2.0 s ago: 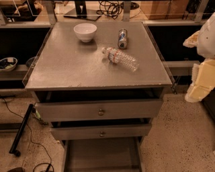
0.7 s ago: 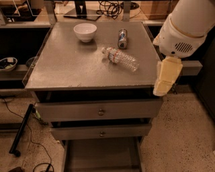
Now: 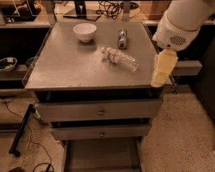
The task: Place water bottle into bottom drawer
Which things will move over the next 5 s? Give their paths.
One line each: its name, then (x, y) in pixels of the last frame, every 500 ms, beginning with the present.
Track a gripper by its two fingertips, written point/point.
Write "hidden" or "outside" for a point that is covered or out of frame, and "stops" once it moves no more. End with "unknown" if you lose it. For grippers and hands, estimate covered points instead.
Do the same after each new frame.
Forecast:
robot gripper with yellow fingers: (156, 85)/(154, 39) (152, 81)/(150, 39) (148, 78)/(147, 40) (134, 72)/(134, 38) (130, 70)/(130, 38) (131, 69)/(131, 39) (135, 68)/(135, 41) (133, 69)/(133, 42) (125, 70)/(126, 44) (124, 70)/(125, 46) (124, 69)/(126, 50)

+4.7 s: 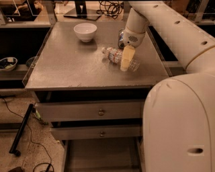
clear plastic water bottle: (121, 59) (121, 58) (120, 58) (119, 58) (119, 54) (120, 48) (127, 45) (135, 46) (139, 54) (142, 60) (144, 63)
robot gripper with yellow fingers: (124, 70)/(125, 46) (124, 68)/(126, 51) (124, 66)/(126, 54) (124, 66)/(126, 55) (125, 62)/(127, 51) (126, 56)/(129, 44) (133, 54)/(136, 41) (141, 57)/(143, 42) (146, 65)/(147, 50) (150, 72)/(149, 56) (151, 75)/(152, 58)

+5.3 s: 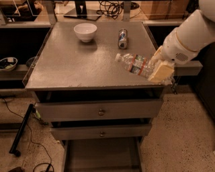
clear plastic water bottle: (145, 68) (145, 78) (142, 92) (140, 101) (135, 111) (131, 119) (130, 121) (128, 127) (127, 132) (128, 138) (128, 140)
robot gripper with yellow fingers: (152, 81)/(153, 63) (152, 92)/(153, 74) (151, 106)/(149, 86) (148, 115)/(146, 96) (144, 125)/(142, 107) (140, 132)/(138, 114) (138, 134)/(136, 116) (136, 139)/(134, 123) (135, 144)/(133, 128) (135, 149)/(133, 134) (135, 151)/(133, 136)

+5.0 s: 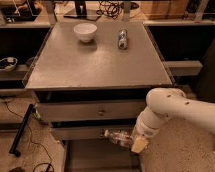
clear plastic water bottle: (128, 140) (126, 150) (124, 155) (122, 159) (121, 160) (121, 160) (121, 160) (119, 165) (119, 167) (117, 167) (115, 166)
robot gripper with yellow fingers: (135, 151)/(133, 136) (133, 161)/(132, 147) (130, 166)/(130, 153) (128, 170)/(129, 156) (126, 171)/(128, 158) (125, 171)/(127, 159) (124, 171)/(127, 159) (122, 171)/(126, 164) (121, 171)/(125, 166) (119, 171)/(124, 166) (116, 171)/(122, 165)

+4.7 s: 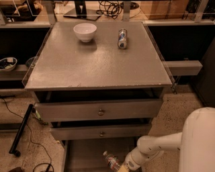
clear plastic water bottle: (117, 167) (115, 165) (113, 163) (111, 162) (110, 163) (110, 162) (111, 161) (110, 160) (108, 160) (107, 160) (106, 160)
robot gripper with yellow fingers: (118, 171)/(123, 166) (116, 171)/(121, 164) (113, 171)/(119, 163) (111, 171)/(118, 162) (110, 171)/(117, 163) (109, 171)/(116, 163) (109, 169)/(117, 162) (109, 169)/(116, 161) (106, 168)/(113, 161) (104, 168)/(112, 160) (103, 168)/(111, 161)

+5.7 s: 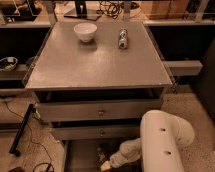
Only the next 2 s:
clear plastic water bottle: (105, 161) (105, 161) (105, 161) (106, 161) (110, 161)
robot gripper with yellow fingers: (102, 169)/(110, 162) (102, 169)/(110, 162) (102, 169)/(110, 163) (101, 170)/(110, 161) (97, 170)/(113, 158)

